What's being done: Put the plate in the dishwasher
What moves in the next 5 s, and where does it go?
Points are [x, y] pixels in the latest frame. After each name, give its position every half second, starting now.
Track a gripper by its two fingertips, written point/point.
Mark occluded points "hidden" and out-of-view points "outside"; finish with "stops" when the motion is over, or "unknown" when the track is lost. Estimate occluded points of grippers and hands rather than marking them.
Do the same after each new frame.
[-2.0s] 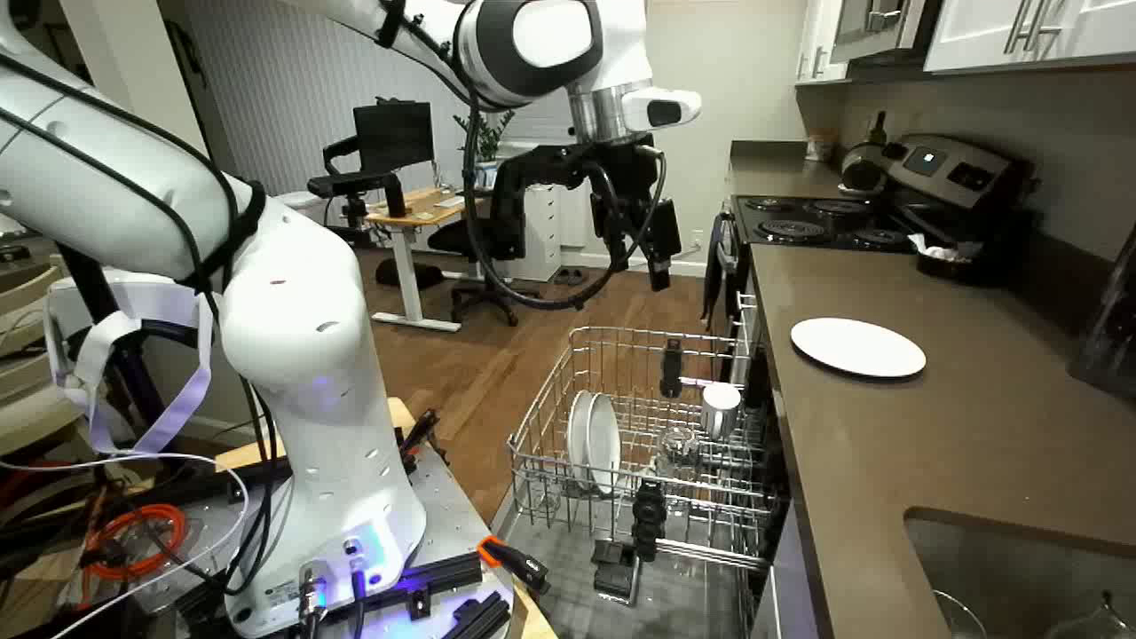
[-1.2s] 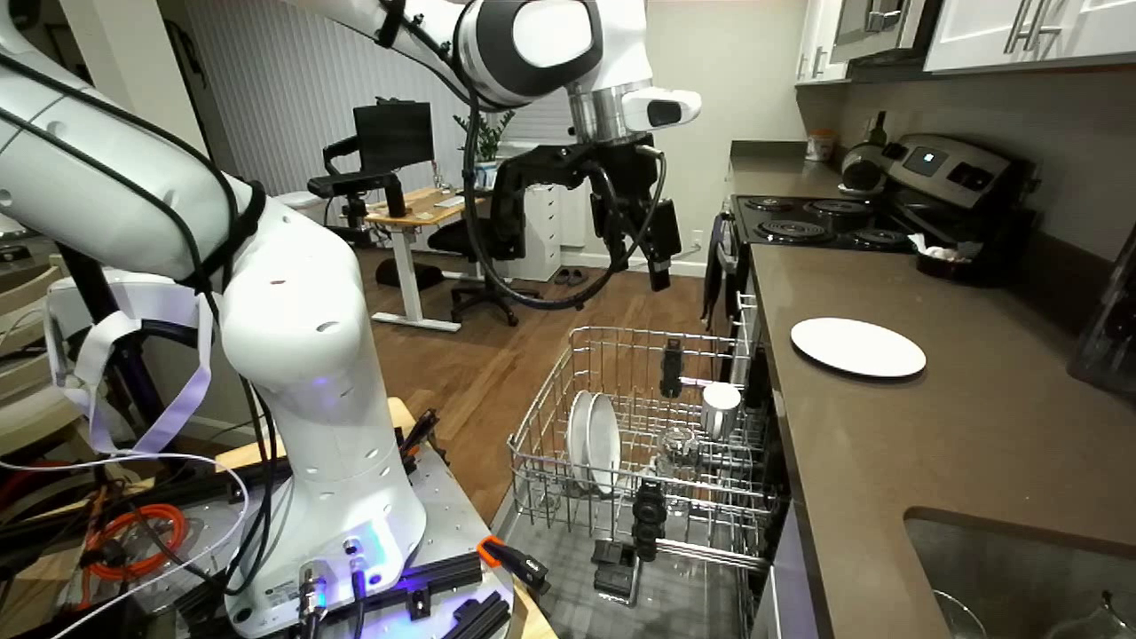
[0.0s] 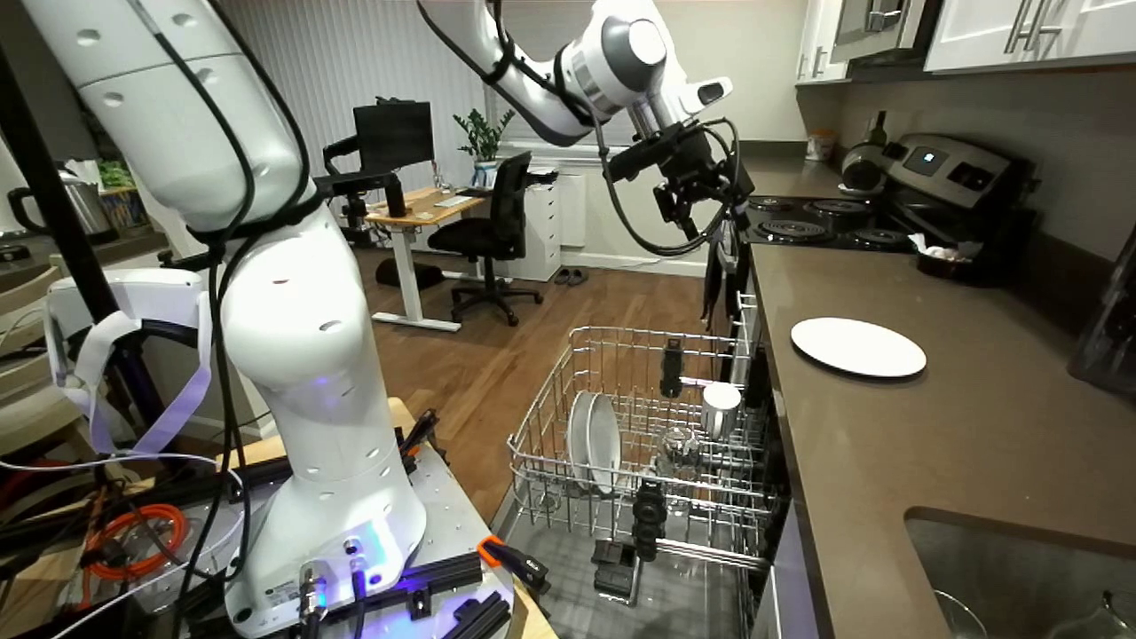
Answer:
gripper: [744, 230]/[698, 241] [776, 252]/[731, 270] [749, 304]/[711, 321] [736, 319]/[700, 336] [759, 295]/[723, 312] [804, 286]/[768, 305] [817, 298]/[786, 318] [819, 308]/[798, 323] [822, 303]/[791, 328] [819, 316]/[795, 334] [824, 320]/[797, 338]

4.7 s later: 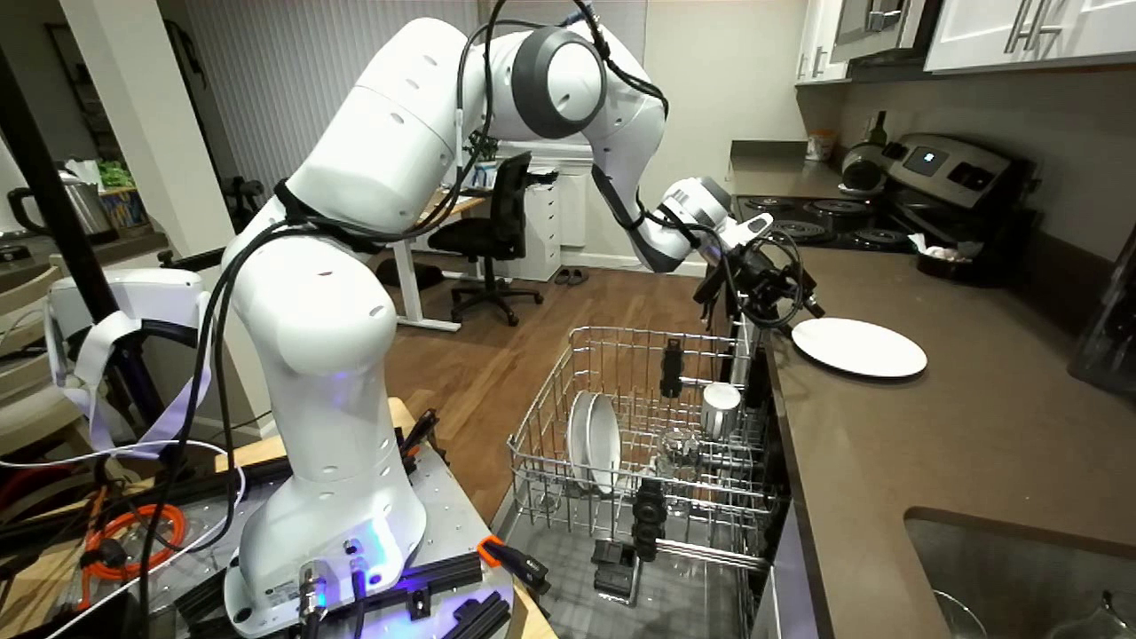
white plate: [857, 348] [858, 348] [855, 347] [846, 343] [833, 340] [812, 337] stops
gripper: [822, 317]/[796, 336] [822, 327]/[798, 340] [809, 337]/[802, 340] [804, 333]/[797, 337] [783, 330]/[777, 333] [762, 327]/[756, 331] [760, 329]/[752, 333] [760, 330]/[743, 339] [776, 322]/[749, 338] [775, 322]/[760, 333] [772, 326]/[769, 329]

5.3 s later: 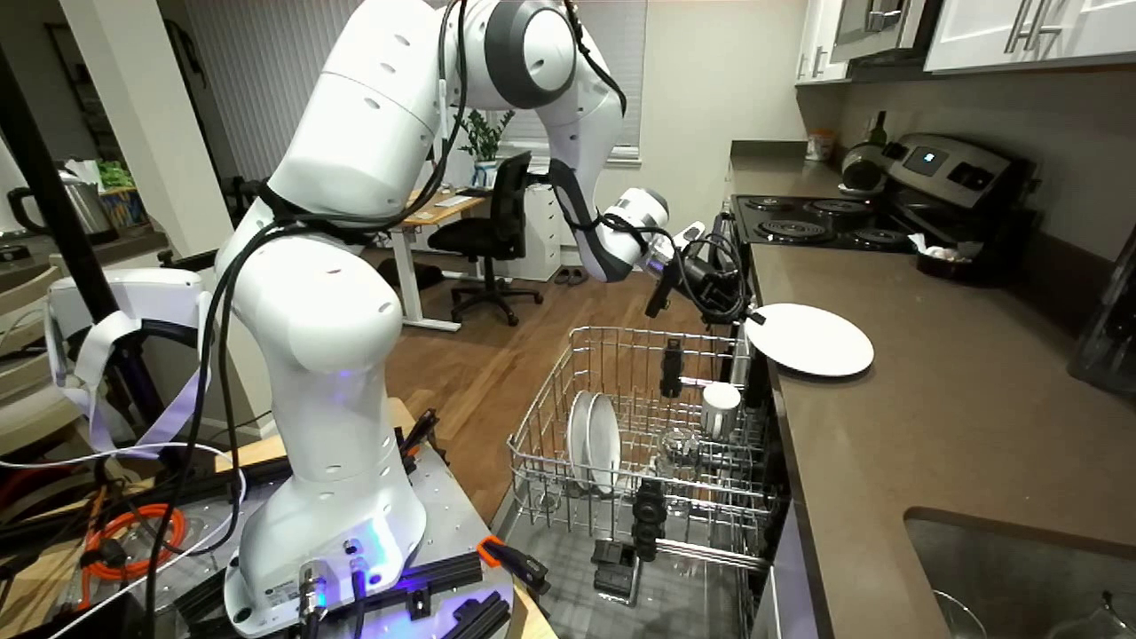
white plate: [808, 339] [785, 333] [762, 319] [738, 314] [712, 314] [687, 315] [668, 317] [650, 320] [623, 321] [620, 326] [621, 332]
gripper: [764, 322]/[762, 324] [742, 316]/[740, 319] [720, 305]/[718, 307] [699, 298]/[698, 300] [675, 292]/[674, 294] [647, 297]/[646, 299] [635, 292]/[633, 294] [622, 290]/[619, 291] [602, 286]/[599, 287] stops

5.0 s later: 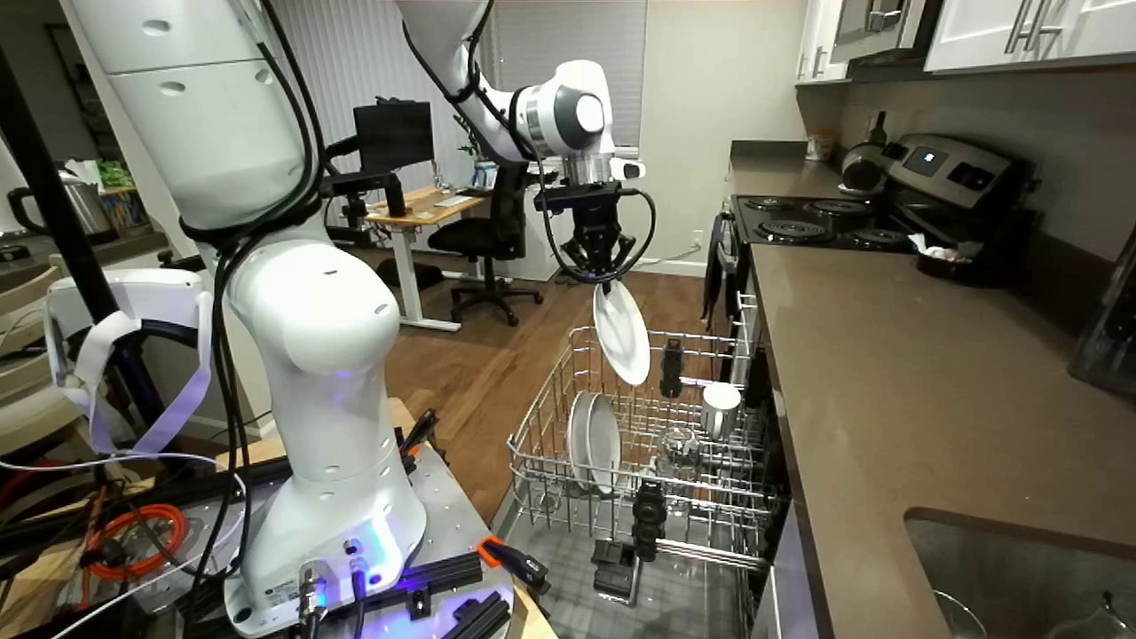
white plate: [621, 332] [612, 359] [603, 376] [601, 387] [606, 399] [611, 411] [613, 424] [620, 432] [620, 443] [621, 454] [621, 453]
gripper: [606, 293]/[603, 293] [598, 321]/[595, 321] [590, 338]/[587, 337] [594, 348]/[590, 347] [600, 358]/[597, 357] [605, 371]/[602, 370] [607, 384]/[605, 383] [613, 390]/[611, 390] [614, 409]/[611, 408] stops

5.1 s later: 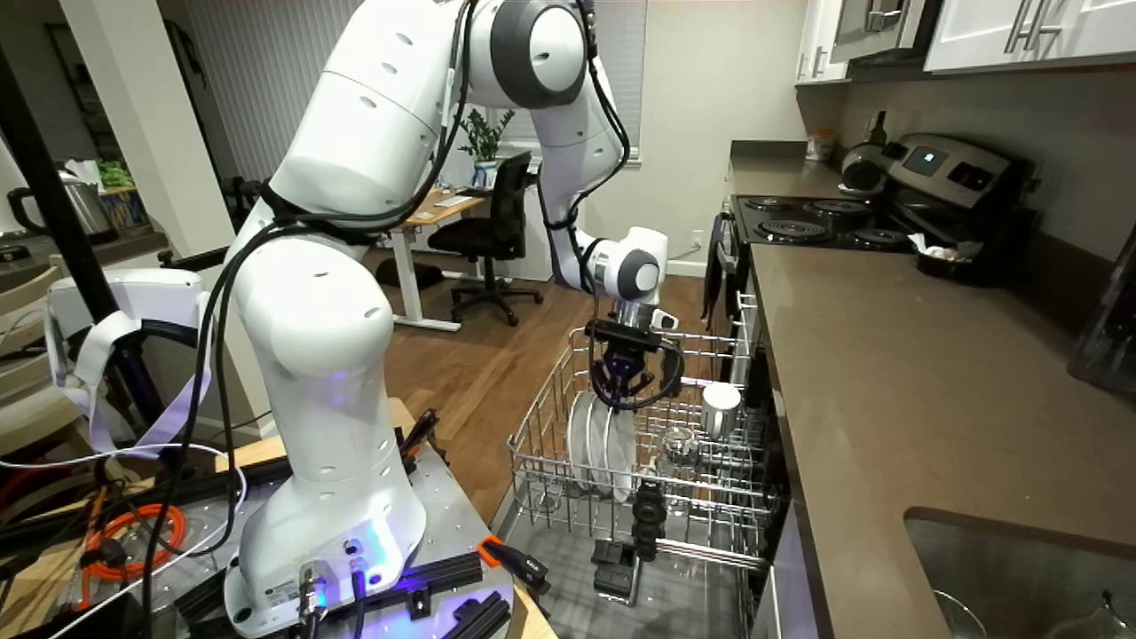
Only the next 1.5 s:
gripper: [615, 413]/[612, 412] [615, 412]/[612, 412] [618, 392]/[616, 391] [631, 370]/[610, 366]

